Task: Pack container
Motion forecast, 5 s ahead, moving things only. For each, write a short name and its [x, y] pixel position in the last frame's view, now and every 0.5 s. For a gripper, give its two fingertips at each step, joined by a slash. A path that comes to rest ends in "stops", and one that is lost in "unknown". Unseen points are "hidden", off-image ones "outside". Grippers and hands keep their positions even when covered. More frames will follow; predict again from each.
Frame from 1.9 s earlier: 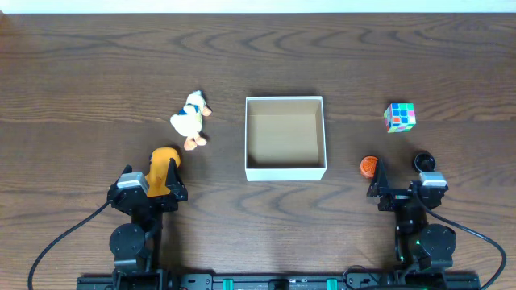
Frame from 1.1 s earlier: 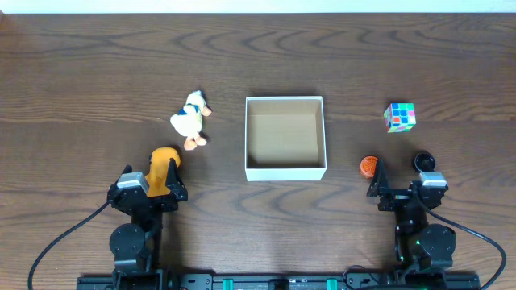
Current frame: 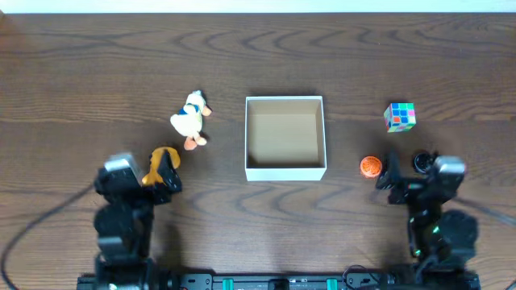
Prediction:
multicoloured puzzle cube: [400, 118] [400, 118] [400, 118] [400, 118] [400, 118] [402, 111] [395, 67] hidden [302, 110] [302, 117] [303, 123]
robot's left gripper: [122, 160]/[165, 150] [117, 134]/[162, 123] stops
robot's right gripper: [387, 148]/[433, 151] [409, 101]/[457, 106] [393, 101]/[434, 102] [382, 118]/[419, 118] [389, 121]/[410, 121] [389, 122]/[410, 122] [376, 68]/[401, 70] [296, 95]/[320, 97] [292, 114]/[314, 116] [291, 118]/[312, 120] [293, 126]/[313, 127]

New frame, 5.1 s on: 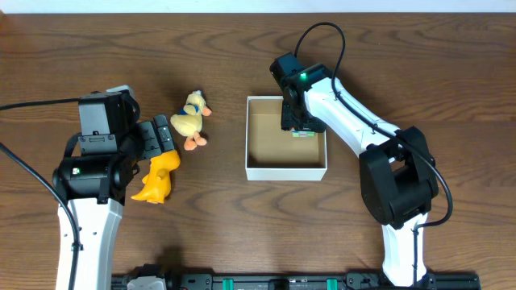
multicoloured puzzle cube: [303, 124] [304, 125] [306, 126] [306, 126] hidden hidden hidden [315, 125] [315, 125] [319, 122] [321, 121]
robot's right gripper: [293, 125]/[313, 127] [287, 125]/[319, 127] [288, 115]/[315, 115] [282, 121]/[282, 121] [285, 139]/[285, 139] [292, 130]/[292, 130] [297, 126]/[299, 126] [292, 120]/[299, 118] [292, 115]/[299, 113] [300, 110]/[308, 108] [293, 108]/[305, 104]

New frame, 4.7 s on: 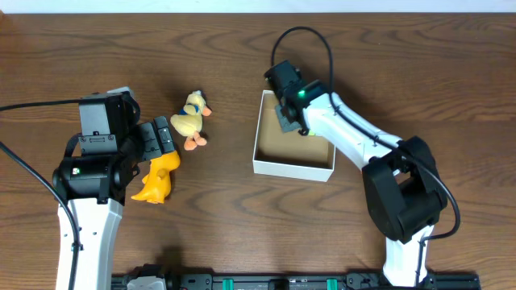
robot's right gripper: [294, 116]/[303, 114] [359, 83]/[390, 87] [421, 124]/[458, 149] [406, 149]/[440, 170] [400, 155]/[433, 175] [406, 155]/[428, 168] [408, 156]/[425, 167] [407, 159]/[424, 169] [338, 86]/[359, 87] [285, 115]/[303, 108] [287, 115]/[303, 108]

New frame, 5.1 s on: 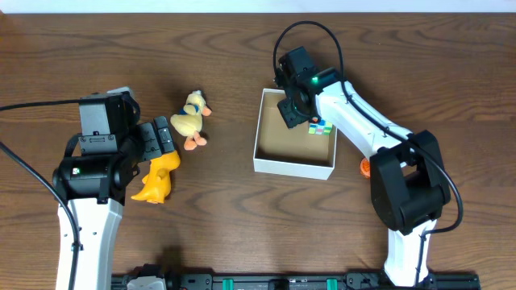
robot's right gripper: [287, 117]/[303, 110] [288, 120]/[304, 112] [285, 122]/[306, 112] [289, 120]/[301, 114] [280, 135]/[284, 132] [282, 135]/[285, 132] [286, 131]/[292, 127] [287, 125]/[294, 121] [291, 124]/[299, 119] [379, 98]/[420, 111] [365, 148]/[403, 168]

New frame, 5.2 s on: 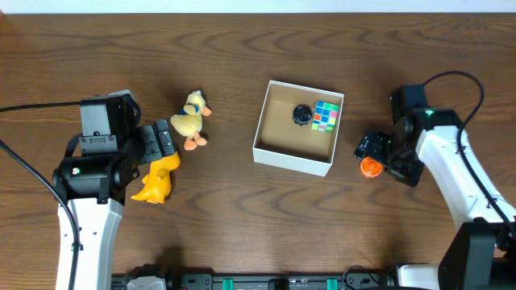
orange round cap: [371, 167] [371, 167] [371, 168] [372, 168] [372, 168] [356, 105] hidden [312, 135] stops
robot's right gripper: [359, 157]/[395, 177] [353, 162]/[387, 181] [354, 163]/[384, 180] [361, 166]/[378, 176] [361, 166]/[378, 175] [337, 101]/[358, 104] [309, 122]/[329, 121] [301, 139]/[319, 137] [301, 137]/[324, 135] [302, 136]/[322, 134] [284, 126]/[296, 123]

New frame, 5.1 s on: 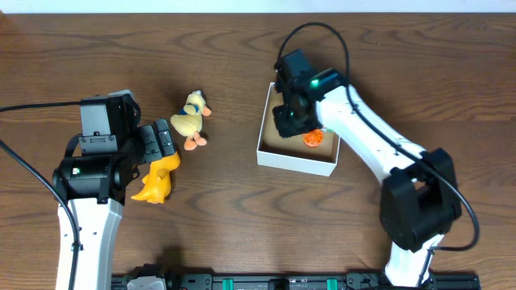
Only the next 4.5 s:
multicoloured puzzle cube: [327, 118] hidden hidden hidden hidden hidden hidden hidden hidden [331, 107]
orange round cap: [313, 137] [313, 137] [313, 137] [313, 137] [313, 137] [313, 137] [313, 137] [315, 136] [321, 133] [328, 129]
robot's right gripper: [281, 131]/[292, 128] [283, 148]/[293, 146] [293, 148]/[304, 146] [307, 140]/[319, 139] [312, 135]/[324, 135] [308, 135]/[321, 134] [293, 133]/[305, 130] [290, 143]/[302, 140] [308, 133]/[320, 132] [290, 133]/[302, 130]

